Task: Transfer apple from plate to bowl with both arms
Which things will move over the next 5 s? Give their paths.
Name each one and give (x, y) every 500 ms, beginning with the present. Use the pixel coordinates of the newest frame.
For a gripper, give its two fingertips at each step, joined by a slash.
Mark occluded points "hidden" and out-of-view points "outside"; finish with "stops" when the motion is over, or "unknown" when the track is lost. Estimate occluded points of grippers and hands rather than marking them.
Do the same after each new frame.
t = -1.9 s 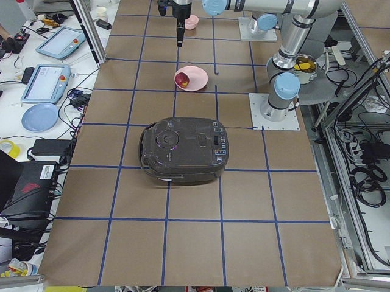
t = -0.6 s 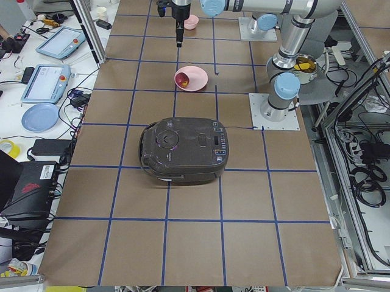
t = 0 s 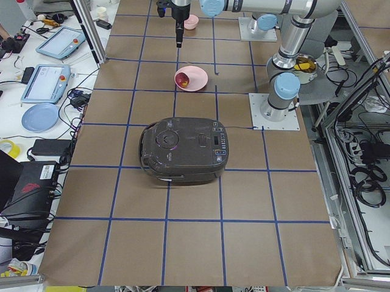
robot's left gripper: (179, 48)/(179, 37) (179, 49)/(179, 37) (179, 48)/(179, 37) (178, 48)/(178, 36) (177, 49)/(174, 37) (178, 58)/(174, 47) (180, 68)/(175, 58) (184, 77)/(178, 67) (185, 81)/(180, 71) (185, 83)/(180, 73) (185, 84)/(181, 76)
robot's right gripper: outside outside outside outside outside (187, 15)/(185, 9) (190, 23)/(189, 17) (190, 23)/(190, 20) (187, 20)/(187, 20) (186, 28)/(186, 28) (188, 37)/(188, 36)

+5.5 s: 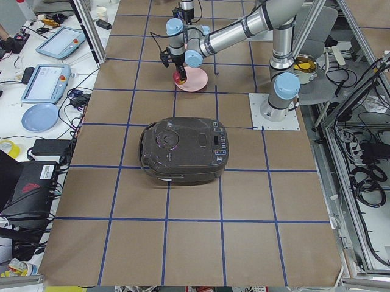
red apple: (180, 77) (176, 62) (172, 46) (173, 32) (181, 26) (185, 31) (187, 37) (189, 41) stops
robot's left gripper: (183, 81)/(179, 73) (177, 70)/(173, 61) (176, 52)/(171, 43) (179, 35)/(174, 25) (186, 31)/(181, 21) (189, 37)/(185, 28) (191, 41)/(187, 32) (192, 42)/(188, 31) (189, 37)/(185, 25) (179, 41)/(178, 28) (175, 40)/(175, 27)
robot's right gripper: (191, 41)/(191, 40) (188, 38)/(188, 34) (182, 24)/(183, 16) (181, 3)/outside outside outside outside outside outside outside outside

